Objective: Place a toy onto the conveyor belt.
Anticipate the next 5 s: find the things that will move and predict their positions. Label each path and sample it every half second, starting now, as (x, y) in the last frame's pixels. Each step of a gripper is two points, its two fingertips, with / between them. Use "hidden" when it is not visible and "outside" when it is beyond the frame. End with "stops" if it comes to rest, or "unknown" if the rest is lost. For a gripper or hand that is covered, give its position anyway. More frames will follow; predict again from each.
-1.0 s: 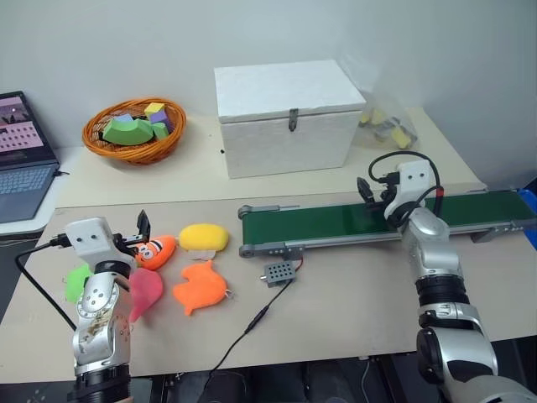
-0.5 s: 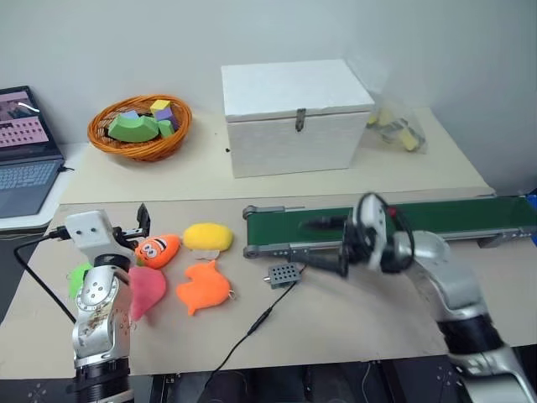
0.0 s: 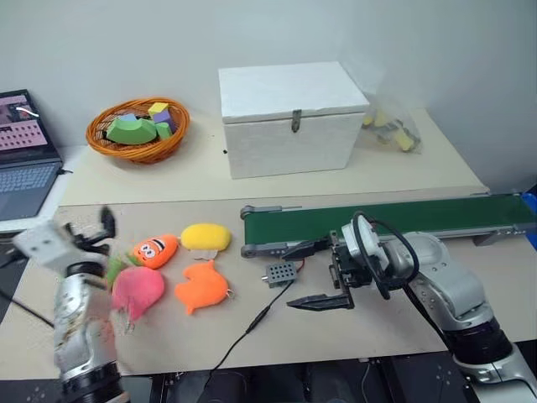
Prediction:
green plush toy: (97, 274) (97, 274) (97, 274) (97, 274) (95, 274) (85, 276) (81, 278) (64, 272) (204, 149) (254, 220) (265, 212)
left gripper: (106, 207)/(67, 224) (52, 289)/(47, 301) (80, 274)/(73, 290) (108, 259)/(100, 279) (118, 253)/(110, 274) (92, 260)/(89, 282) (81, 274)/(81, 283) (68, 273)/(70, 280) (195, 154)/(200, 160) (251, 217)/(247, 223) (261, 200)/(254, 221)
right gripper: (286, 304)/(282, 257) (286, 301)/(282, 259) (285, 299)/(282, 256) (285, 296)/(283, 254) (285, 294)/(283, 253) (286, 293)/(284, 252) (286, 289)/(286, 249) (284, 282)/(287, 243) (282, 278)/(285, 241) (286, 267)/(294, 233) (286, 263)/(295, 228)

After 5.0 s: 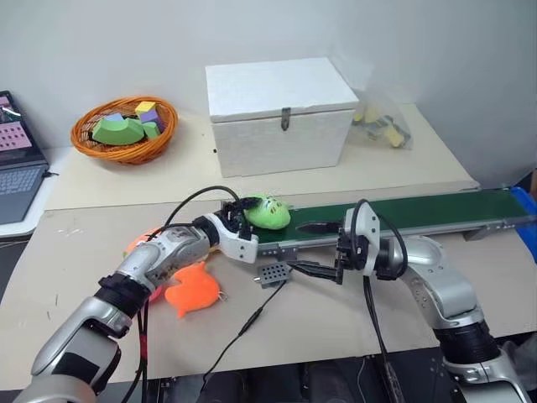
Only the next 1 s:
green plush toy: (265, 212) (264, 215) (304, 212)
left gripper: (261, 200)/(254, 221) (243, 200)/(244, 228) (207, 188)/(226, 217)

